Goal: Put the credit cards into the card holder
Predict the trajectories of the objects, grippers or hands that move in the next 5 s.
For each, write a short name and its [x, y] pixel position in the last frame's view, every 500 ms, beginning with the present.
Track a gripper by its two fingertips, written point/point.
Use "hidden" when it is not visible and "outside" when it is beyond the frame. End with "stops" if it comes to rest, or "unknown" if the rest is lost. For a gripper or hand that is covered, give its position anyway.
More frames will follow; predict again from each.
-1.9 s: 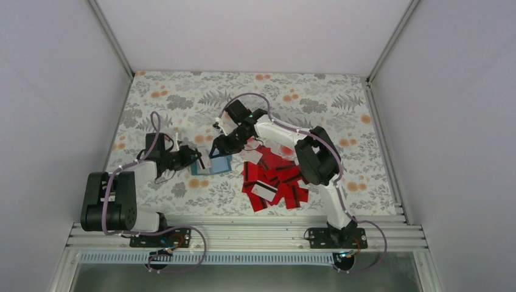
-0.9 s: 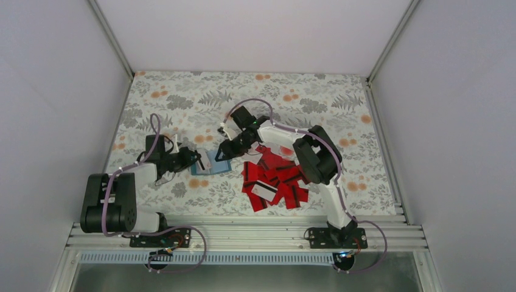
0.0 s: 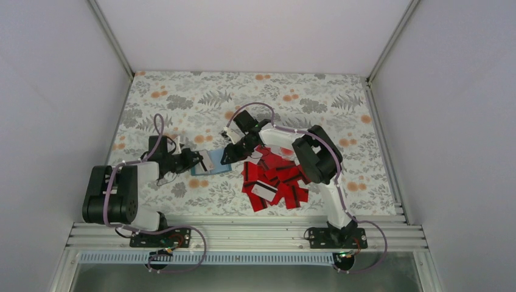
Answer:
robot's left gripper: [202, 158]/[202, 158] [203, 158]/[203, 157] [204, 158]/[204, 158] [205, 158]/[206, 157] [205, 160]/[206, 160] [208, 160]/[208, 160] [211, 159]/[211, 159] [211, 160]/[213, 159] [207, 164]/[212, 160] [206, 164]/[215, 158] [207, 164]/[218, 157]

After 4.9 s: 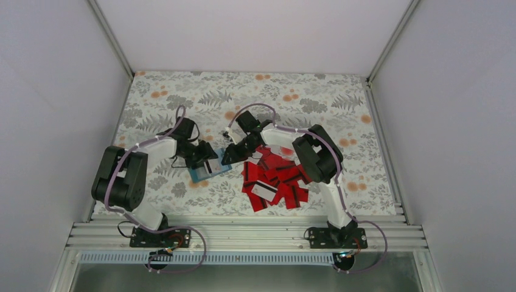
white card with black stripe: [213, 165] [214, 164] [215, 163] [216, 163] [216, 164] [217, 166] [218, 166] [219, 165] [222, 164] stops

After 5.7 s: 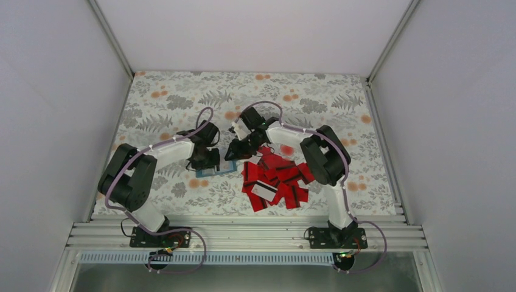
blue card holder: [216, 163] [216, 163] [216, 163] [217, 162] [219, 161] [218, 161] [211, 163] [195, 169] [179, 174] [169, 178] [169, 178]
white card with black stripe: [223, 164] [223, 164] [223, 164] [224, 163] [224, 162] [223, 162] [216, 164] [201, 170] [185, 176] [175, 181] [176, 181]
robot's left gripper: [213, 165]/[213, 165] [214, 165]/[215, 165] [215, 165]/[215, 165] [216, 164]/[216, 164] [218, 163]/[218, 163] [217, 163]/[218, 163] [209, 158]/[209, 158] [196, 155]/[196, 155] [183, 155]/[184, 155] [173, 154]/[174, 154] [164, 155]/[167, 155]
robot's right gripper: [226, 159]/[231, 159] [227, 160]/[233, 160] [226, 162]/[232, 163] [226, 162]/[232, 163] [224, 158]/[229, 159] [221, 156]/[226, 156] [216, 158]/[221, 158] [201, 160]/[207, 160] [182, 174]/[187, 173] [164, 172]/[169, 172] [154, 171]/[160, 172]

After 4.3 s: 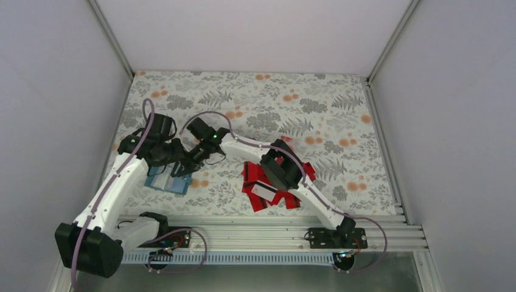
blue card holder: [169, 178] [169, 178] [169, 178] [169, 178] [171, 179] [188, 174] [204, 169] [208, 168] stops
white card with black stripe: [175, 181] [176, 181] [176, 181] [176, 181] [179, 179] [195, 172] [211, 167] [214, 166] [215, 166] [216, 166] hidden
robot's left gripper: [177, 154]/[177, 154] [165, 155]/[167, 154] [161, 159]/[170, 156] [153, 171]/[168, 163] [159, 171]/[164, 169] [175, 166]/[175, 166] [194, 162]/[200, 156] [185, 165]/[193, 161] [188, 171]/[192, 169] stops
robot's right gripper: [172, 176]/[177, 176] [153, 170]/[158, 170] [166, 160]/[174, 159] [210, 158]/[218, 157] [225, 158]/[233, 158] [236, 153]/[244, 153] [242, 148]/[249, 149] [225, 162]/[232, 164] [215, 168]/[223, 169] stops

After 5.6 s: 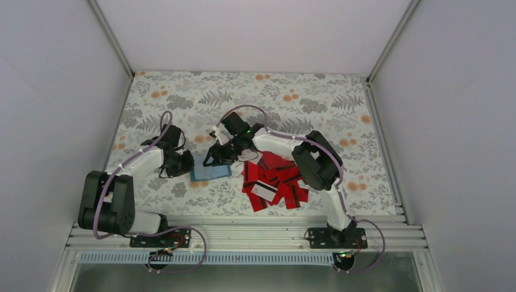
robot's left gripper: [189, 170]/[193, 168] [186, 168]/[192, 166] [169, 155]/[189, 147] [179, 129]/[199, 124] [230, 141]/[240, 142] [247, 150]/[252, 151] [262, 157]/[272, 161] [262, 168]/[272, 172] [261, 173]/[271, 176] [264, 174]/[272, 176] [267, 174]/[272, 175]
robot's right gripper: [204, 165]/[212, 165] [199, 169]/[207, 169] [195, 162]/[202, 161] [235, 120]/[247, 119] [270, 145]/[282, 150] [264, 147]/[275, 151] [288, 157]/[300, 162] [281, 171]/[287, 175] stops

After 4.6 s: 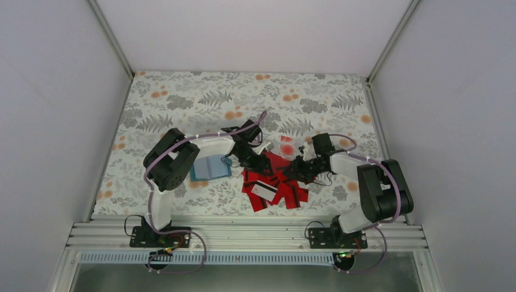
red card with black stripe: [273, 173] [273, 175] [273, 176] [274, 176] [274, 176] [274, 178] [273, 175] [271, 167] [264, 141] [263, 106] [267, 83]
robot's left gripper: [265, 174]/[272, 175] [268, 175]/[271, 175] [270, 174]/[270, 174] [270, 174]/[270, 174] [266, 176]/[270, 175] [268, 177]/[268, 177] [268, 177]/[269, 177] [265, 170]/[266, 170] [256, 149]/[256, 149] [254, 110]/[254, 110] [257, 91]/[257, 91]
robot's right gripper: [283, 174]/[286, 176] [283, 173]/[286, 176] [283, 173]/[286, 175] [284, 173]/[287, 175] [284, 173]/[287, 175] [283, 172]/[286, 174] [282, 172]/[286, 174] [285, 166]/[292, 170] [279, 138]/[294, 145] [276, 106]/[286, 112] [274, 81]/[277, 85]

